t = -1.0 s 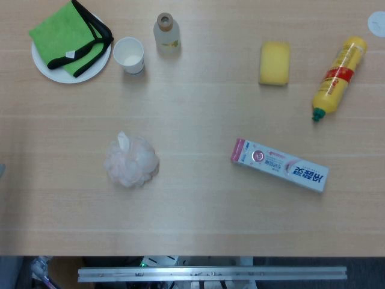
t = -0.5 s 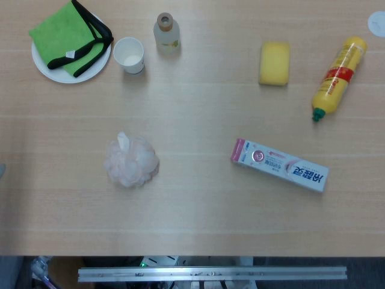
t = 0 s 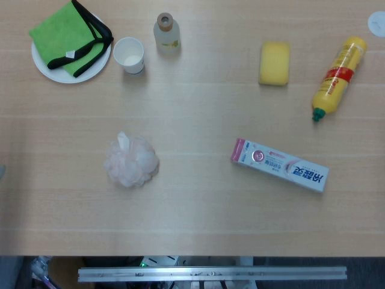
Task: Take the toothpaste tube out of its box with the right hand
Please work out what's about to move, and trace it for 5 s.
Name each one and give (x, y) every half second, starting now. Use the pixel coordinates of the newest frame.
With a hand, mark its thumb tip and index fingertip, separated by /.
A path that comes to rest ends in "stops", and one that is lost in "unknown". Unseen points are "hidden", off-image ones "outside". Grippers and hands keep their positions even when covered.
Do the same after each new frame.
toothpaste box with pink end: (280, 165) (280, 165) (280, 165) (280, 165) (280, 165) (280, 165) (280, 165) (281, 159) (289, 152) (311, 136) (317, 142)
right robot hand: outside (346, 170)/(345, 130) (308, 184)/(299, 146) (303, 191)/(294, 150) (299, 189)/(294, 146) (292, 190)/(285, 149) (291, 191)/(284, 150) (290, 178)/(286, 148) (298, 171)/(294, 139) (324, 156)/(317, 121) (333, 158)/(323, 127)

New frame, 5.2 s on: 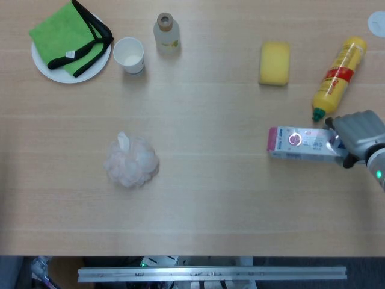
toothpaste box with pink end: (319, 144) (327, 145) (331, 135) (334, 132) (335, 123) (333, 113) (329, 113) (328, 131) (328, 159) stops
left robot hand: outside outside outside outside outside outside outside outside outside (6, 162)/(0, 110) (21, 156)/(6, 104)
right robot hand: (337, 158)/(325, 129) (346, 157)/(332, 129) (350, 146)/(334, 119) (356, 143)/(338, 116) (355, 134)/(338, 108) (350, 125)/(334, 99) (349, 125)/(333, 98) (349, 139)/(331, 101) (349, 156)/(330, 97) (368, 145)/(365, 85) outside

